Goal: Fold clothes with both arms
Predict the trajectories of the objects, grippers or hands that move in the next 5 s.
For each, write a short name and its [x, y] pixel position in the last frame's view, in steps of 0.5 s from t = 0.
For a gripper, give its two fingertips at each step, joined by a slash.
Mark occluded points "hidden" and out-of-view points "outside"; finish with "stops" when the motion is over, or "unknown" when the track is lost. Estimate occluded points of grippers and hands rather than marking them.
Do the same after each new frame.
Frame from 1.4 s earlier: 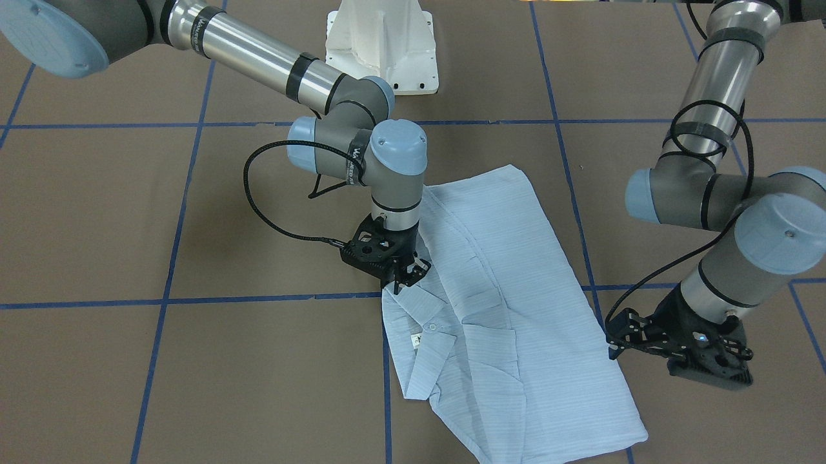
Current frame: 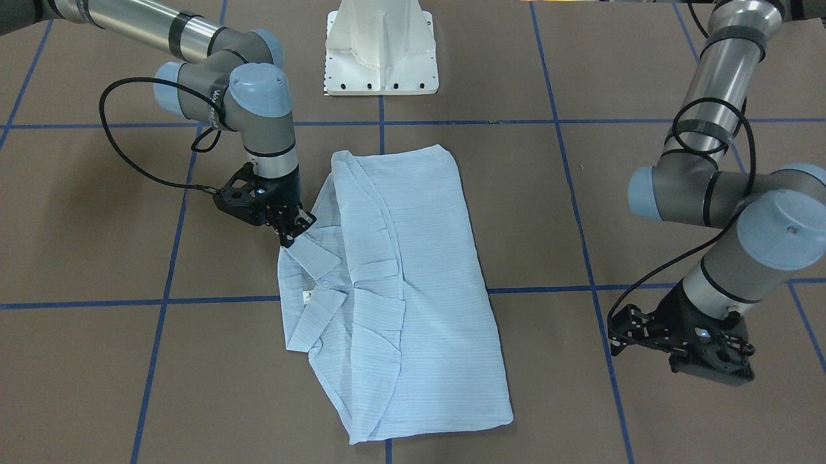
robot's left gripper: [670, 367]/[615, 352] [670, 365]/[615, 350] [669, 359]/[615, 343] [666, 349]/[614, 333] stops
robot's right gripper: [289, 245]/[288, 245] [281, 234]/[257, 226] [333, 244]/[284, 232] [391, 260]/[344, 252] [406, 261]/[361, 256] [402, 264]/[358, 259] [399, 264]/[356, 261] [393, 267]/[350, 264] [366, 275]/[322, 273] [289, 276]/[240, 278] [228, 272]/[176, 277]

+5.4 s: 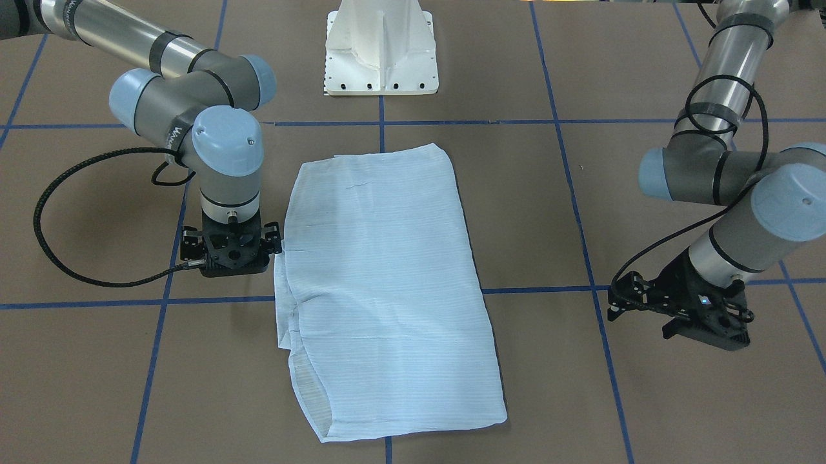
robot's left gripper: [662, 335]/[611, 318] [598, 262]/[555, 248] [517, 212]/[477, 205] [482, 185]/[442, 182] [467, 165]/[429, 162] [464, 164]/[428, 162] [453, 166]/[435, 165] [443, 164]/[440, 164] stops
robot's right gripper: [258, 262]/[205, 267] [253, 214]/[200, 214] [260, 197]/[214, 195] [266, 192]/[222, 191] [267, 192]/[223, 191] [268, 191]/[224, 190] [268, 191]/[224, 190] [270, 191]/[226, 189] [299, 179]/[260, 170] [327, 163]/[297, 145] [339, 169]/[318, 149]

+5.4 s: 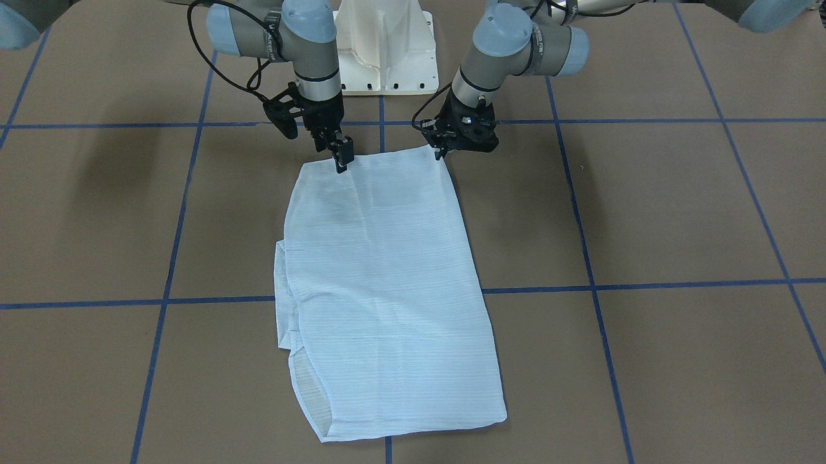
light blue shirt: [386, 298] [386, 297] [386, 294] [386, 285] [384, 261] [377, 203] [375, 195] [377, 215] [378, 234] [381, 244] [383, 253]
robot's left gripper: [438, 159]/[438, 159] [438, 158]/[438, 158] [439, 157]/[438, 157] [436, 152]/[436, 152] [434, 122]/[433, 122] [436, 67]/[435, 67] [432, 84]/[432, 84] [446, 161]/[445, 161] [448, 218]/[447, 218] [456, 254]/[456, 254] [460, 263]/[459, 263]
robot's right gripper: [342, 171]/[322, 152] [346, 174]/[329, 156] [352, 174]/[343, 164] [350, 170]/[349, 170] [340, 130]/[339, 130] [333, 64]/[333, 64] [345, 84]/[344, 83] [353, 157]/[352, 157] [357, 220]/[357, 220] [357, 258]/[356, 257] [356, 267]/[356, 267]

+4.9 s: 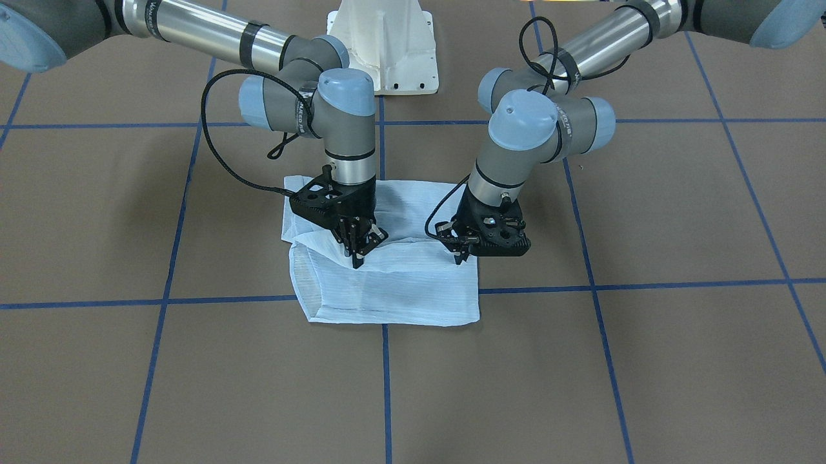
robot's left gripper: [459, 262]/[459, 262] [461, 272]/[458, 272] [484, 273]/[442, 269] [472, 261]/[428, 255] [481, 278]/[436, 273] [510, 321]/[462, 320] [543, 335]/[492, 329] [633, 333]/[578, 315] [779, 319]/[716, 293] outside/[792, 251] outside
robot's right gripper: [357, 266]/[356, 266] [355, 276]/[347, 271] [353, 286]/[313, 267] [341, 291]/[300, 272] [342, 291]/[301, 272] [343, 291]/[301, 272] [323, 289]/[278, 273] [216, 282]/[157, 275] [24, 245]/outside outside outside

